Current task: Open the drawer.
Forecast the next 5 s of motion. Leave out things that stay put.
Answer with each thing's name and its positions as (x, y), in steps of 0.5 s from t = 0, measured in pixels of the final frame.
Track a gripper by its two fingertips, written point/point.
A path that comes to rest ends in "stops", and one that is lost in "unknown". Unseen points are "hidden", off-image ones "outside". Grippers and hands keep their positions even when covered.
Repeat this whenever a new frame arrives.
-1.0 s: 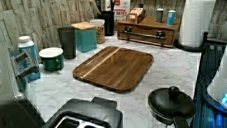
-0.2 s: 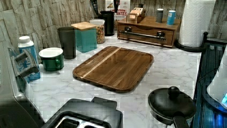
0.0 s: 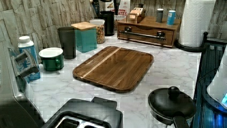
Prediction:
black robot gripper: (98, 17)/(117, 15) (108, 21)/(123, 21) (121, 24)/(130, 22) (129, 23)/(137, 19) (131, 26)/(139, 21) (133, 32)/(140, 26) (135, 37)/(141, 31) (135, 41)/(141, 35) (133, 40)/(141, 34) (129, 40)/(137, 34) (129, 41)/(137, 37)

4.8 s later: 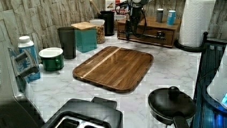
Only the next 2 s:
black robot gripper: (127, 40)/(135, 35) (131, 44)/(140, 39) (125, 50)/(135, 45) (118, 54)/(127, 48) (114, 57)/(123, 51)

